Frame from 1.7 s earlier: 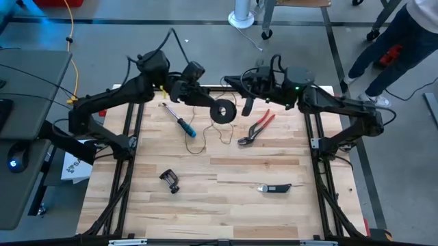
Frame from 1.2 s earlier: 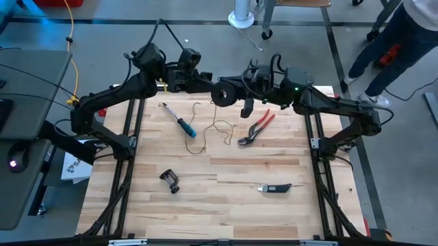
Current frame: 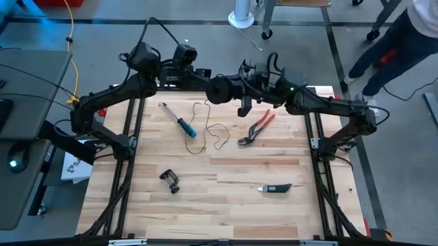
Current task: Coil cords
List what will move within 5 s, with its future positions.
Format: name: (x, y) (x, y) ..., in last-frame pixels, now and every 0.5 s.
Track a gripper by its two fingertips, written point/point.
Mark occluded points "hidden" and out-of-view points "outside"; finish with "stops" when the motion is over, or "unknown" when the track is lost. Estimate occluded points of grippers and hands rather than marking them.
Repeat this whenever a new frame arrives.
black wire spool: (219, 90) (212, 73) (204, 56) (199, 54) (194, 55) (196, 54) (197, 53) (198, 53) (197, 52) stops
robot's left gripper: (213, 85)/(213, 85) (213, 71)/(213, 71) (199, 53)/(199, 53) (181, 54)/(181, 54) (185, 53)/(185, 53) (185, 52)/(185, 52) stops
robot's right gripper: (216, 78)/(216, 78) (204, 91)/(204, 91) (203, 101)/(203, 101) (201, 114)/(202, 108) (197, 114)/(201, 102) (201, 100)/(206, 88) (200, 101)/(204, 91) (203, 101)/(205, 95) (206, 96)/(209, 90) (207, 100)/(209, 95) (207, 101)/(209, 96)

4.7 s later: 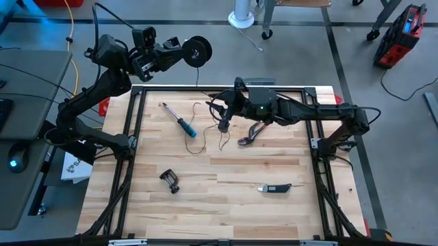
black wire spool: (197, 51) (194, 49) (192, 46) (194, 52) (204, 70) (214, 89) (212, 94) (220, 105) (221, 91) (217, 60) (185, 33)
robot's left gripper: (188, 50)/(188, 50) (188, 50)/(188, 50) (187, 49)/(187, 49) (180, 50)/(180, 50) (194, 80)/(194, 80) (206, 83)/(206, 83) (204, 86)/(204, 86) (214, 98)/(214, 98) (215, 85)/(215, 85) (206, 55)/(206, 55) (177, 33)/(177, 33)
robot's right gripper: (207, 101)/(209, 96) (207, 101)/(209, 96) (207, 104)/(207, 104) (221, 106)/(221, 106) (232, 81)/(232, 81) (230, 76)/(230, 76) (235, 70)/(235, 70) (227, 71)/(227, 71) (210, 87)/(210, 87) (205, 97)/(205, 97) (204, 102)/(204, 102)

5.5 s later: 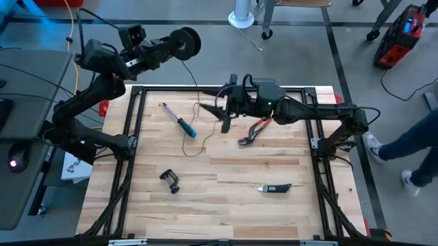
black wire spool: (185, 43) (190, 43) (195, 43) (199, 43) (199, 43) (199, 43) (198, 42) (180, 45) (187, 70) (209, 96) (228, 96)
thin yellow wire: (200, 116) (202, 117) (204, 118) (205, 119) (205, 119) (205, 119) (205, 118) (205, 117) (212, 117) (214, 120) (209, 125)
robot's left gripper: (175, 43)/(175, 43) (192, 46)/(192, 46) (190, 42)/(190, 42) (189, 42)/(189, 42) (189, 42)/(189, 42) (189, 42)/(189, 42) (189, 42)/(189, 42) (171, 43)/(171, 43) (180, 70)/(180, 70) (204, 91)/(204, 91) (223, 90)/(223, 90)
robot's right gripper: (200, 103)/(203, 91) (196, 98)/(201, 86) (200, 100)/(203, 88) (206, 98)/(209, 85) (199, 95)/(203, 85) (199, 102)/(201, 94) (199, 100)/(199, 100) (212, 106)/(212, 106) (232, 90)/(232, 90) (232, 83)/(232, 83) (220, 90)/(220, 90)

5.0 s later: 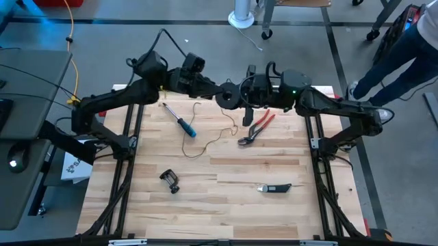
black wire spool: (228, 96) (229, 68) (213, 57) (204, 59) (205, 58) (205, 58) (205, 58) (202, 58) (193, 59) (184, 59) (184, 79)
thin yellow wire: (209, 125) (207, 124) (207, 121) (203, 120) (198, 119) (196, 118) (196, 118) (197, 118) (199, 118) (201, 118) (207, 119)
robot's left gripper: (223, 90)/(223, 90) (220, 65)/(220, 65) (202, 51)/(202, 51) (196, 59)/(196, 59) (197, 57)/(197, 57) (197, 58)/(197, 58) (197, 58)/(197, 58) (197, 58)/(197, 58) (196, 57)/(196, 57) (176, 56)/(176, 56) (179, 79)/(179, 79)
robot's right gripper: (220, 90)/(220, 90) (214, 94)/(214, 94) (214, 97)/(214, 97) (214, 106)/(215, 101) (202, 106)/(206, 93) (202, 102)/(203, 98) (201, 101)/(203, 96) (201, 100)/(202, 97) (204, 104)/(204, 104) (220, 113)/(220, 113) (233, 103)/(233, 103)

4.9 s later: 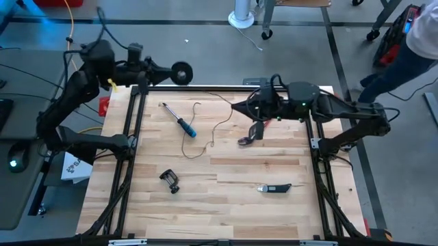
black wire spool: (181, 73) (196, 100) (217, 117) (218, 99) (215, 92) (213, 89) (211, 88) (216, 83) (207, 73) (194, 62) (188, 56)
thin yellow wire: (205, 118) (213, 122) (209, 136) (210, 134) (208, 131) (209, 130) (209, 129) (208, 129) (208, 128) (207, 127) (203, 123)
robot's left gripper: (176, 72)/(176, 72) (192, 97)/(192, 97) (213, 112)/(213, 112) (213, 95)/(213, 95) (209, 88)/(209, 88) (205, 84)/(205, 84) (203, 83)/(203, 83) (205, 78)/(205, 78) (205, 59)/(205, 59) (182, 54)/(182, 54) (177, 52)/(177, 52)
robot's right gripper: (231, 106)/(231, 106) (239, 95)/(239, 95) (238, 98)/(238, 98) (231, 111)/(231, 109) (215, 102)/(220, 90) (209, 98)/(213, 89) (210, 93)/(213, 88) (210, 88)/(210, 87) (200, 103)/(200, 103) (208, 101)/(208, 101) (205, 107)/(208, 98)

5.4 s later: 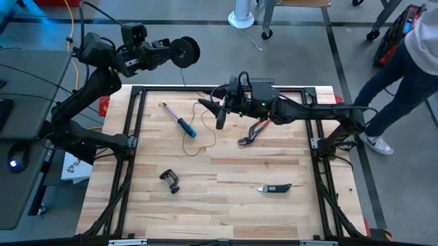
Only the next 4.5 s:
black wire spool: (185, 52) (187, 56) (189, 61) (192, 62) (193, 63) (190, 63) (188, 64) (188, 68) (211, 100) (221, 98)
thin yellow wire: (198, 118) (199, 120) (199, 121) (200, 122) (201, 122) (207, 121) (213, 120) (218, 118) stops
robot's left gripper: (176, 50)/(176, 50) (178, 54)/(178, 54) (180, 58)/(180, 58) (181, 60)/(181, 60) (185, 60)/(185, 60) (182, 55)/(182, 55) (181, 62)/(181, 62) (182, 66)/(182, 66) (207, 95)/(207, 95) (216, 93)/(216, 93)
robot's right gripper: (199, 100)/(202, 91) (193, 96)/(197, 89) (191, 96)/(195, 89) (192, 99)/(196, 92) (193, 96)/(194, 95) (205, 107)/(205, 107) (228, 103)/(228, 103) (239, 95)/(239, 95) (241, 88)/(241, 88) (243, 88)/(243, 88)

